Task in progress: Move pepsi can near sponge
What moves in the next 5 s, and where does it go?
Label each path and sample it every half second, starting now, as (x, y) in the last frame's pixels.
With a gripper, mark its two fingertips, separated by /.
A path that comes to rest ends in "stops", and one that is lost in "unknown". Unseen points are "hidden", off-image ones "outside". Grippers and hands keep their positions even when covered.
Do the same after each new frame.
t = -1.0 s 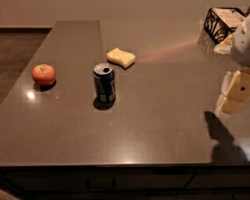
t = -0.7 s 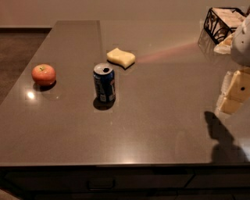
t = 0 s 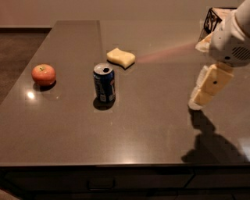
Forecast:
blue pepsi can: (105, 83) (105, 83) (105, 83) (105, 83) (105, 83) (104, 84) (103, 85) (106, 82) (112, 77) (121, 70) (127, 63)
robot gripper: (193, 106)/(199, 84) (160, 100)/(166, 79) (127, 100)/(132, 80) (118, 100)/(124, 80) (108, 101)/(115, 80) (100, 99)/(107, 80) (95, 91)/(100, 77) (98, 85)/(104, 74) (105, 78)/(111, 68) (114, 70)/(119, 61) (121, 62)/(125, 54)

